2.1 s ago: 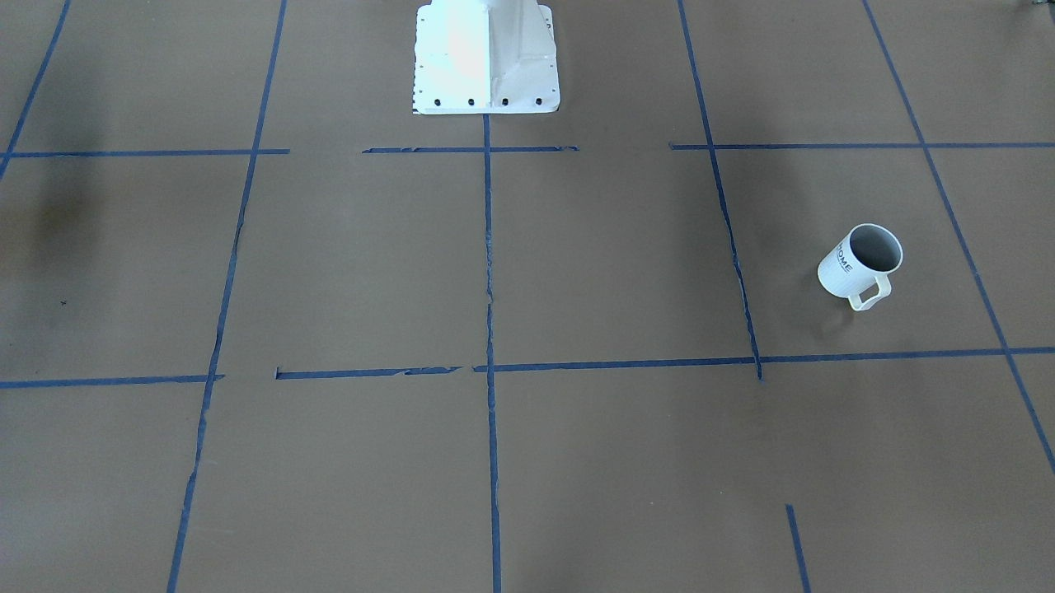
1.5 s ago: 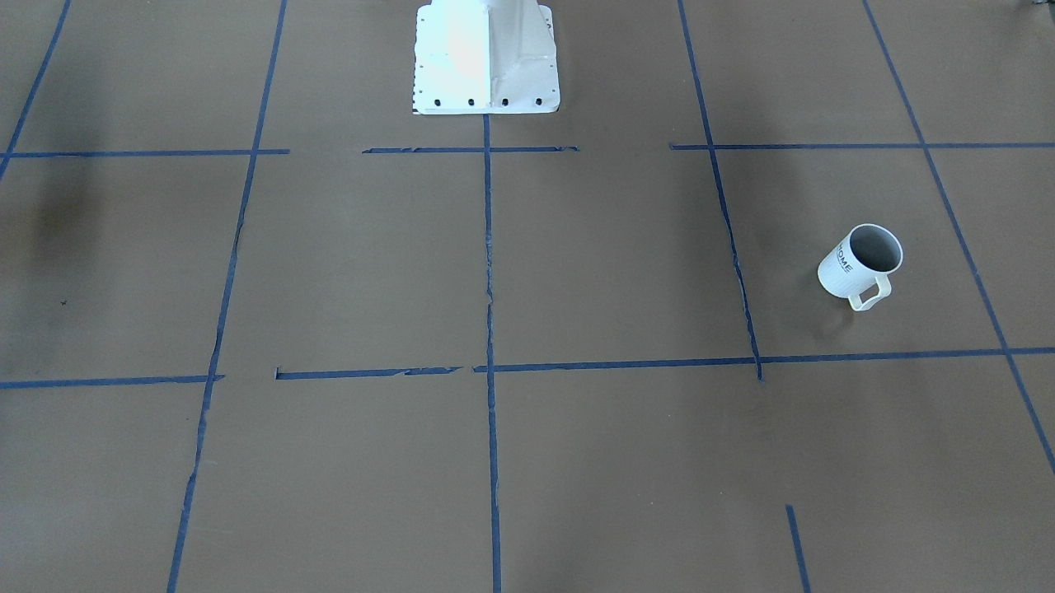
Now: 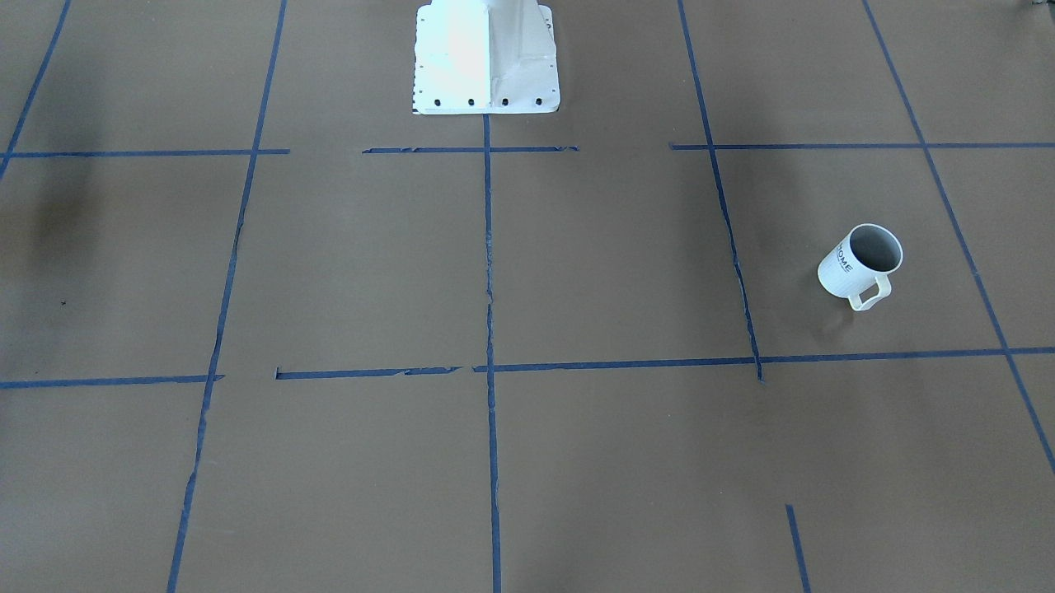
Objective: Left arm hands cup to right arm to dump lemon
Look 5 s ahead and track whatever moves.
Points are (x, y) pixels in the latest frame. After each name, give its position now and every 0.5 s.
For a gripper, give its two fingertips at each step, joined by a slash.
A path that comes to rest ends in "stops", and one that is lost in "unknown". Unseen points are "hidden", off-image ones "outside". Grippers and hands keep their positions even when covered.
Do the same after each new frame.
white mug: (859, 265) (859, 265) (859, 265) (859, 265) (859, 265) (859, 265) (842, 268) (773, 279) (694, 284) (594, 275) (511, 273)
robot's left gripper: outside outside outside/(1022, 181) (995, 208)/(940, 207) (940, 227)/(884, 226) (929, 245)/(874, 245) (896, 259)/(855, 260) (838, 268)/(834, 269) (700, 276)/(697, 277) (589, 255)/(586, 255) (527, 269)/(524, 270)
robot's right gripper: outside outside outside outside outside outside outside (11, 181)/outside (129, 217)/(62, 244) (259, 230)/(194, 258) (365, 216)/(302, 241)

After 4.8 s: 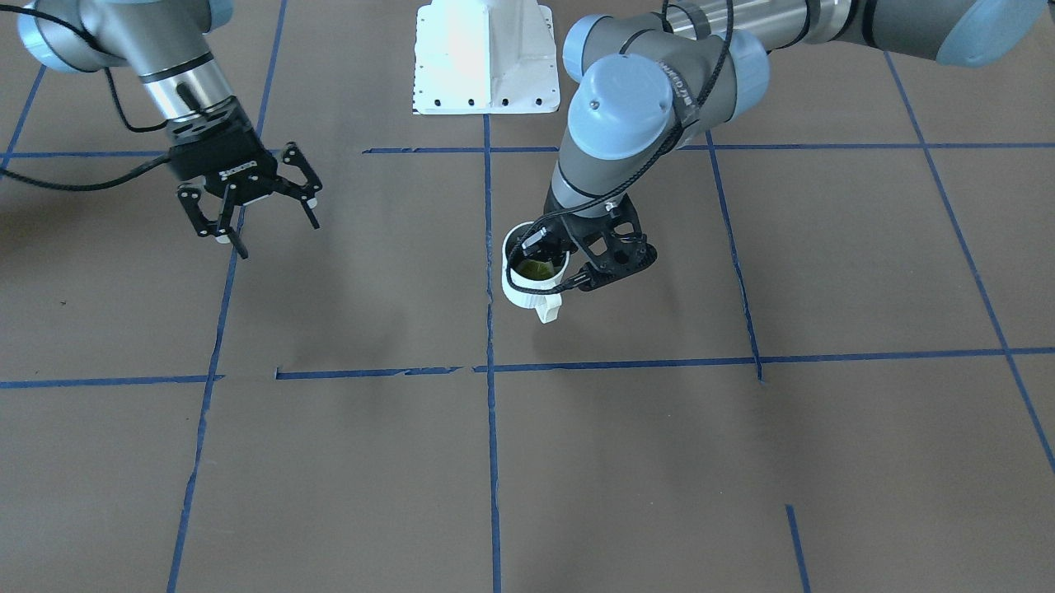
white mug: (534, 270) (478, 276) (456, 258) (438, 238) (422, 219) (425, 209) (428, 200) (423, 191) (418, 182) (412, 176) (382, 184)
yellow-green lemon: (536, 272) (482, 276) (460, 258) (441, 237) (426, 217) (429, 208) (432, 198) (427, 189) (422, 181) (417, 176) (385, 185)
robot's left gripper: (552, 262)/(549, 263) (503, 266)/(500, 267) (469, 240)/(466, 241) (454, 221)/(451, 222) (451, 210)/(448, 211) (449, 203)/(446, 204) (456, 188)/(453, 188) (452, 177)/(449, 177) (448, 170)/(445, 170) (453, 151)/(423, 153) (478, 135)/(408, 135)
robot's right gripper: (324, 227)/(259, 254) (413, 194)/(351, 215) (446, 183)/(385, 199) (449, 185)/(387, 201) (449, 186)/(387, 203) (449, 186)/(387, 203) (450, 186)/(388, 202) (452, 185)/(391, 202) (453, 186)/(393, 202) (449, 190)/(395, 205) (406, 202)/(348, 215)

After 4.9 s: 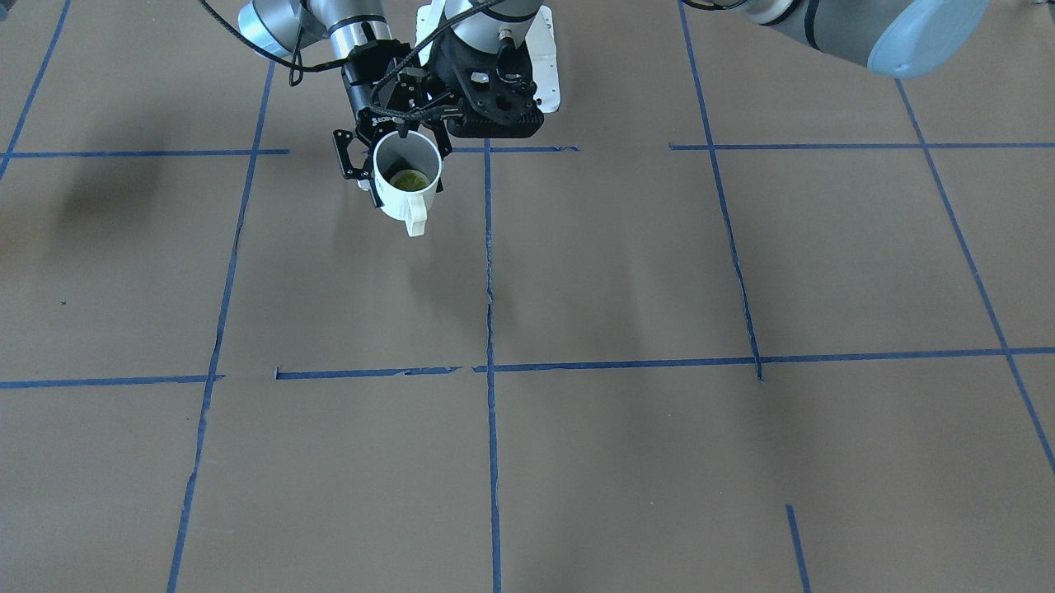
white mug: (407, 180) (213, 213) (66, 206) hidden hidden hidden hidden hidden hidden hidden hidden
yellow-green lemon: (409, 181) (227, 213) hidden hidden hidden hidden hidden hidden hidden hidden hidden
robot's left gripper: (476, 134)/(405, 134) (493, 147)/(424, 149) (498, 153)/(430, 155) (501, 157)/(433, 159) (501, 158)/(433, 160) (501, 157)/(433, 158) (499, 152)/(431, 153) (497, 145)/(428, 144) (498, 144)/(429, 144) (500, 146)/(431, 146) (505, 149)/(437, 150)
robot's right gripper: (420, 199)/(363, 212) (268, 229)/(204, 241) (85, 227)/(22, 242) outside outside outside outside outside outside outside outside

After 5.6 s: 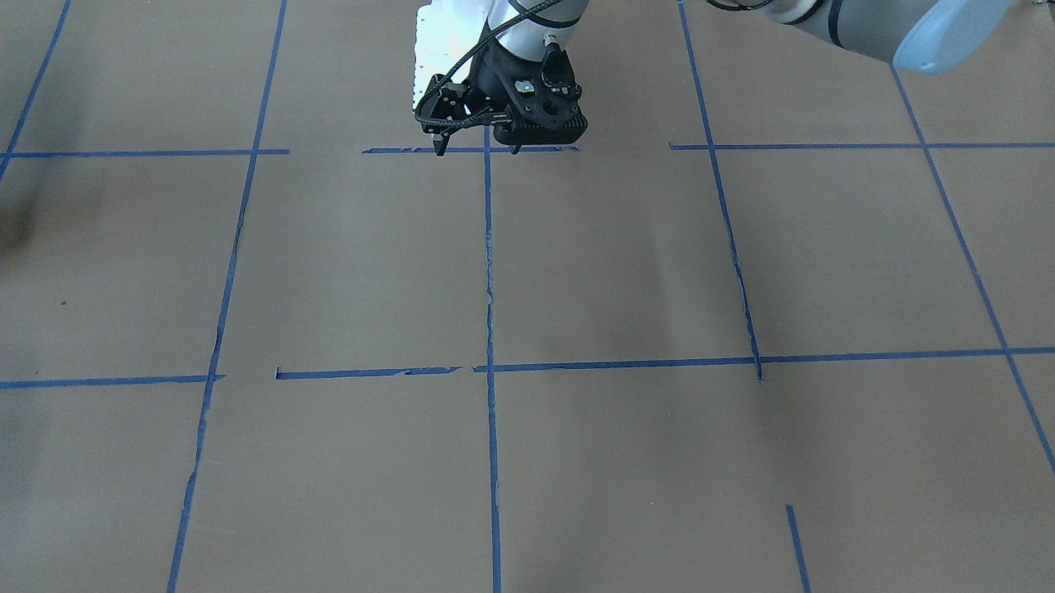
white mug: hidden hidden (119, 301) (190, 284) (324, 252) (419, 228) (436, 222) (438, 221) (441, 216) (449, 214) (474, 218)
robot's left gripper: (509, 152)/(441, 153) (515, 160)/(448, 163) (521, 166)/(453, 170) (528, 173)/(460, 178) (539, 189)/(472, 197) (519, 191)/(452, 204) (498, 180)/(433, 194) (493, 183)/(437, 195) (477, 192)/(458, 197) (476, 195)/(474, 196) (502, 196)/(499, 197)
robot's right gripper: outside outside (108, 298)/(96, 320) (293, 286)/(250, 307) (418, 262)/(363, 278) (456, 244)/(397, 256) (467, 239)/(408, 248) (468, 238)/(409, 247) (473, 232)/(414, 241) (477, 221)/(413, 231) (476, 209)/(415, 219)

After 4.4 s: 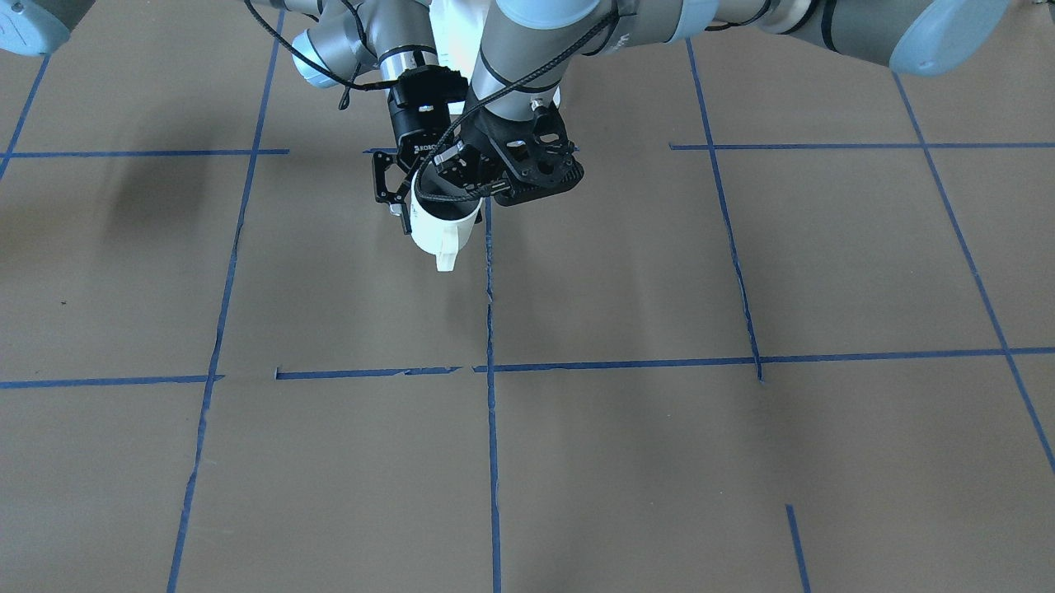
white mug: (443, 212) (469, 217) (542, 218) (682, 223) (831, 231) (851, 236) (857, 235) stops
robot's left gripper: (474, 195)/(471, 195) (488, 194)/(485, 195) (591, 201)/(589, 202) (745, 223)/(742, 223) (868, 226)/(866, 226) (890, 232)/(887, 232) (925, 210)/(893, 210) (1042, 192)/(987, 189) outside outside outside
robot's right gripper: (475, 225)/(411, 235) (475, 210)/(415, 220) (456, 219)/(393, 233) (366, 258)/(297, 278) (224, 290)/(144, 313) (84, 273)/(2, 292) (42, 259)/outside outside outside outside outside

